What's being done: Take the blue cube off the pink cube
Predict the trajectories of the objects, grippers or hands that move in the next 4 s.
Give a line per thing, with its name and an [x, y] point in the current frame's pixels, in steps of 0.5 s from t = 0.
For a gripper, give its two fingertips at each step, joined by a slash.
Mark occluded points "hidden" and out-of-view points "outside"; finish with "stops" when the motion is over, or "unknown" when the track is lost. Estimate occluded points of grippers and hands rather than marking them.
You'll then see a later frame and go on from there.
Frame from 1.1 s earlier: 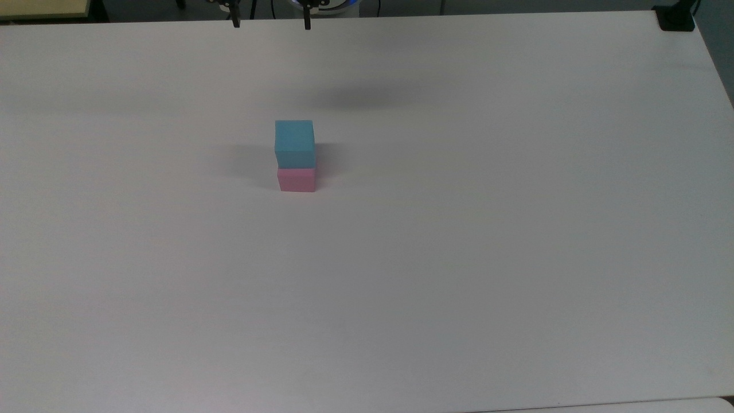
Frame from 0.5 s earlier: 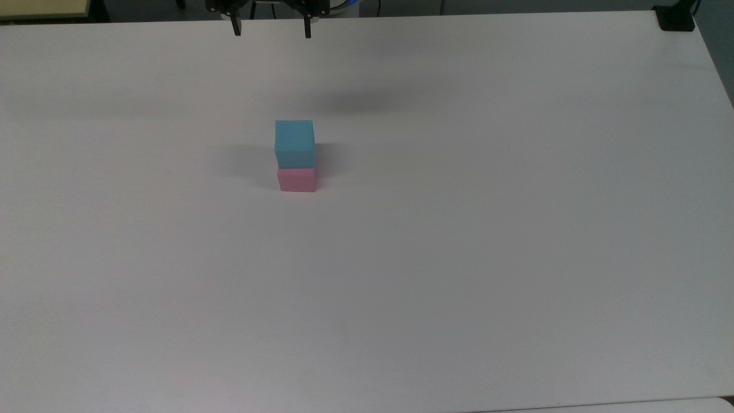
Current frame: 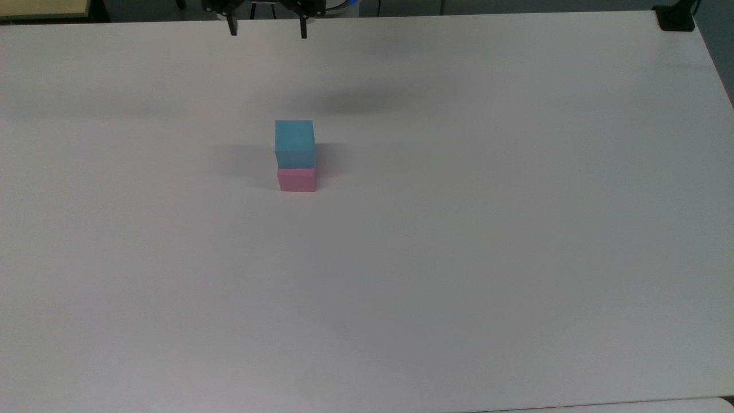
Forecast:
blue cube: [295, 145] [295, 145] [295, 145] [295, 145] [319, 133] [388, 108] [439, 104] stops
gripper: [238, 31]/[299, 35] [233, 102]/[290, 106] [273, 132]/[326, 131] [272, 134]/[319, 133] [282, 132]/[315, 132] [380, 94]/[411, 91] [426, 100]/[454, 98] [417, 97]/[460, 95] [318, 50]/[376, 54]

